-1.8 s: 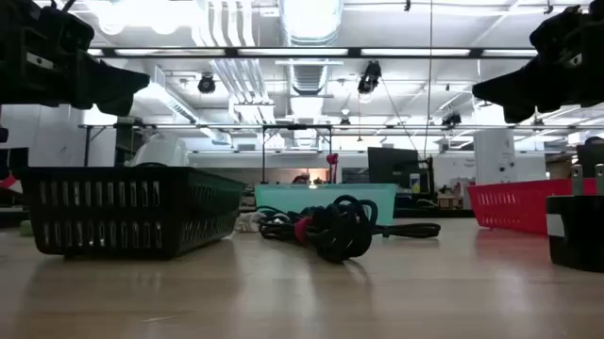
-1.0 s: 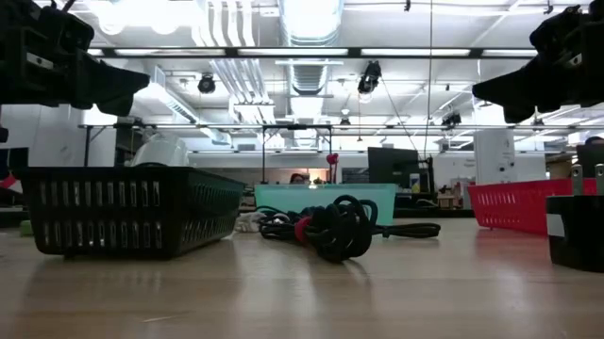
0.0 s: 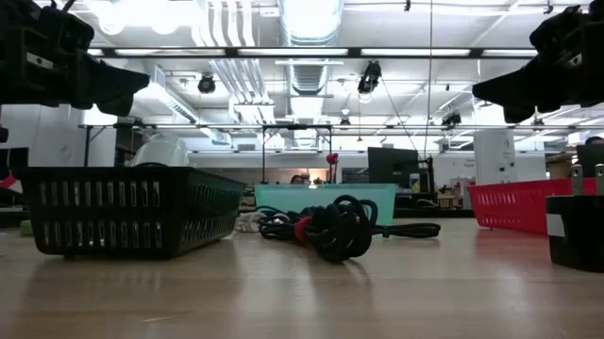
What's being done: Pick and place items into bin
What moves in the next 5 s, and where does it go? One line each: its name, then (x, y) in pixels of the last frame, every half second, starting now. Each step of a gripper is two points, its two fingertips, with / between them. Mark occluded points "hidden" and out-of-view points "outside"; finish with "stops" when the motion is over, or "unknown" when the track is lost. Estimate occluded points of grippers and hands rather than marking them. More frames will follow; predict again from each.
robot's left gripper: (145, 83)/(145, 83) (145, 83)/(145, 83) (145, 83)/(145, 83) (145, 84)/(145, 84) (145, 82)/(145, 82) (151, 72)/(151, 72) (161, 64)/(157, 62) (166, 50)/(162, 44) (174, 66)/(170, 61) (172, 55)/(169, 51) (173, 58)/(170, 54)
robot's right gripper: (471, 91)/(471, 91) (471, 91)/(471, 91) (471, 91)/(471, 91) (471, 91)/(471, 91) (471, 86)/(471, 86) (468, 57)/(467, 58) (451, 53)/(447, 61) (440, 32)/(439, 43) (388, 79)/(385, 82) (355, 147)/(350, 149) (347, 194)/(341, 192)

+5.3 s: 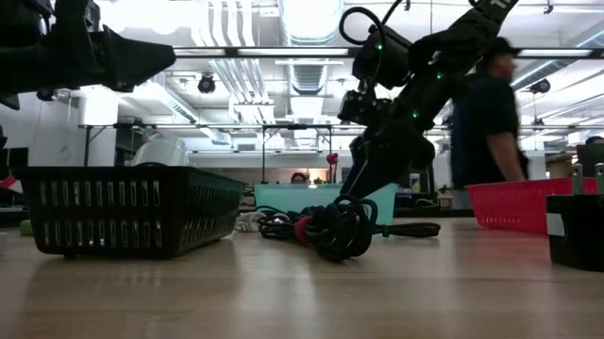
white charger block: hidden hidden hidden hidden hidden hidden hidden hidden (350, 191) (392, 178) (445, 167)
robot's right gripper: (347, 201)/(340, 198) (353, 208)/(346, 204) (354, 209)/(349, 206) (358, 224)/(352, 220) (355, 217)/(347, 211) (354, 215)/(342, 208) (354, 216)/(344, 210) (354, 218)/(345, 213) (350, 193)/(342, 190) (394, 180)/(385, 181) (457, 150)/(449, 155)

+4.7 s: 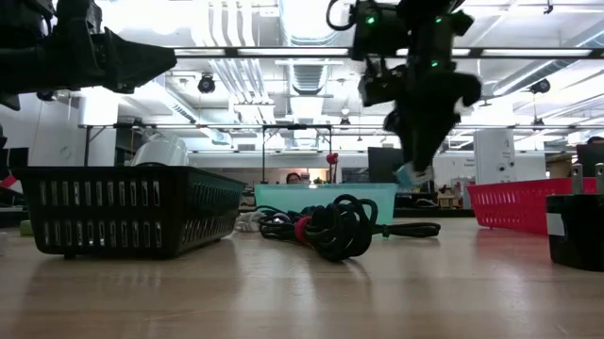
white charger block: (414, 174) (466, 162) (510, 156) (521, 174) (520, 184) (520, 184) hidden hidden hidden hidden hidden
robot's right gripper: (419, 172)/(410, 175) (476, 144)/(470, 148) (511, 153)/(511, 157) (515, 174)/(524, 175) (515, 186)/(525, 184) (515, 186)/(525, 184) (514, 186)/(527, 184) (506, 183)/(518, 181) (437, 156)/(440, 161) (420, 113)/(415, 129) (528, 51)/(491, 91)

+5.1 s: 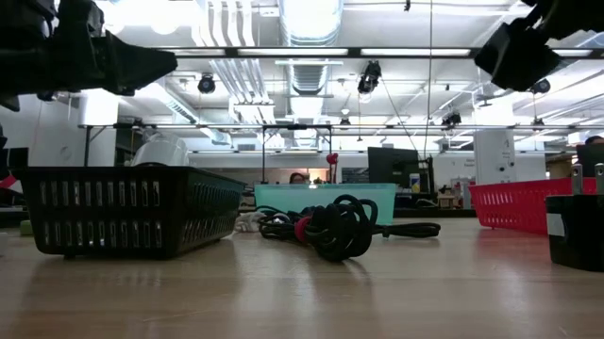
black plug adapter: (579, 227) (579, 227) (579, 227) (579, 227) (577, 226) (571, 214) (560, 158) (546, 99) (540, 138) (528, 158) (535, 178)
robot's right gripper: (541, 42)/(497, 86) outside/(524, 162) outside/(526, 167) outside/(541, 218) outside/(543, 230) outside/(558, 230) (590, 159)/(566, 159) (548, 98)/(540, 101) (538, 148)/(546, 149) (519, 162)/(533, 162) (536, 181)/(551, 179)

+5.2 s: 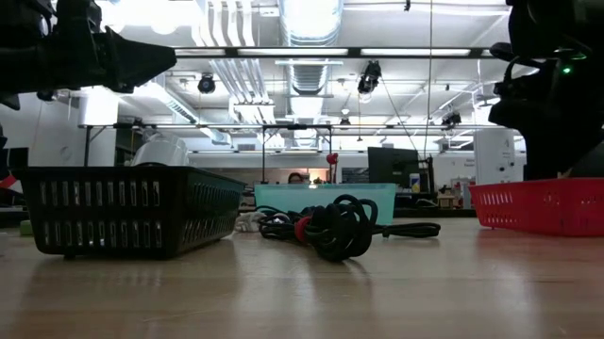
slim black cable bundle: (393, 230) (393, 230) (393, 230) (393, 230) (393, 230) (393, 230) (388, 224) (367, 195) (346, 167) (332, 145) (345, 148)
robot's right gripper: (535, 181)/(549, 179) (527, 180)/(547, 177) (496, 166)/(513, 163) (401, 107)/(406, 112) (394, 184)/(390, 180) (409, 231)/(402, 226) (414, 243)/(407, 240) (372, 205)/(372, 205) (345, 158)/(345, 158) (342, 151)/(342, 151) (355, 155)/(355, 155)

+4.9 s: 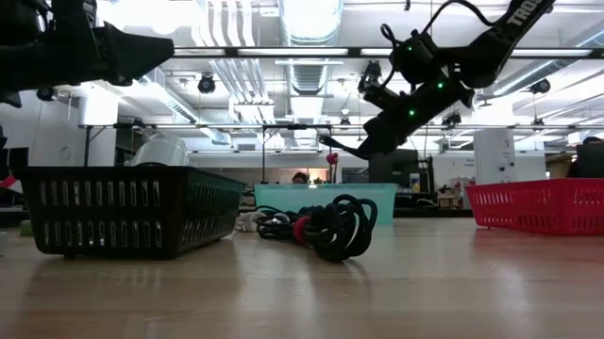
looped black cable bundle: (296, 217) (296, 217) (296, 217) (296, 217) (296, 217) (296, 217) (296, 217) (296, 217) (300, 217) (291, 183) (309, 164)
robot's right gripper: (354, 155)/(354, 155) (354, 154)/(354, 154) (351, 152)/(355, 150) (336, 128)/(333, 130) (327, 141)/(320, 141) (306, 173)/(299, 171) (293, 201)/(288, 199) (292, 219)/(288, 215) (297, 221)/(297, 221) (294, 194)/(294, 194) (298, 161)/(298, 161)

